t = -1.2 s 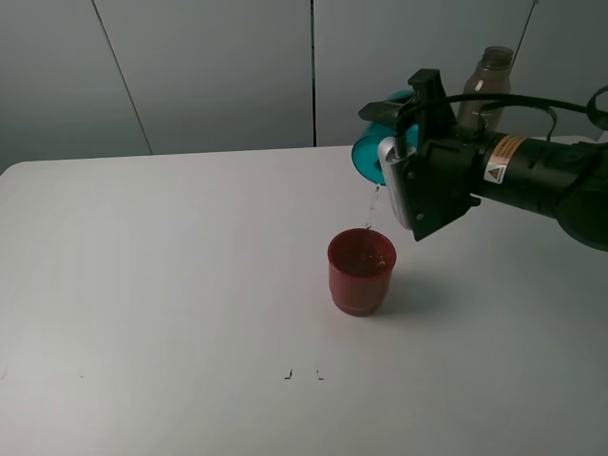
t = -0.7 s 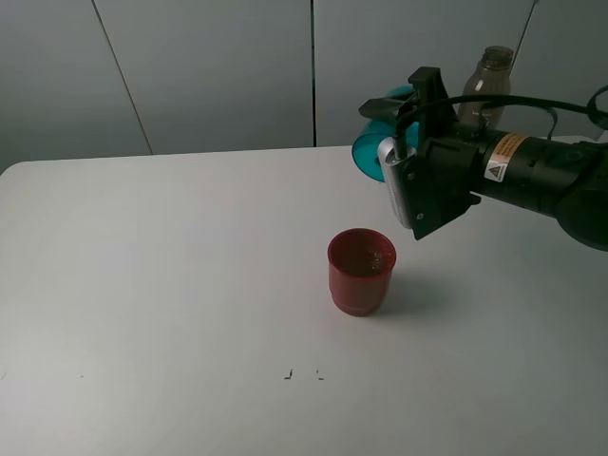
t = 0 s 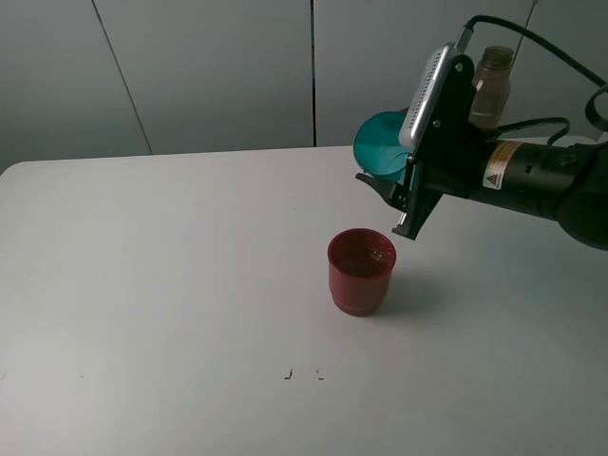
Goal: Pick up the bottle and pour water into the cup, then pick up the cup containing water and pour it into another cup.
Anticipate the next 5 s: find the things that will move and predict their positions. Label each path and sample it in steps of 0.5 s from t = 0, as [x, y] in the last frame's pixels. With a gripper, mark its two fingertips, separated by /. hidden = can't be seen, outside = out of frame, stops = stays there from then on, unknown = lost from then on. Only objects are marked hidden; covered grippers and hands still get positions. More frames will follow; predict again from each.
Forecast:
teal translucent cup: [389, 145] [393, 91] [364, 103] [345, 138] [334, 162] [334, 168] stops
black robot gripper: [356, 176]/[400, 116] [348, 103]/[410, 85] [327, 102]/[376, 95] [314, 137]/[355, 129] [306, 162]/[343, 152] [315, 161]/[352, 150] [366, 131]/[396, 119] [417, 100]/[439, 87] [487, 89]/[503, 72] outside outside

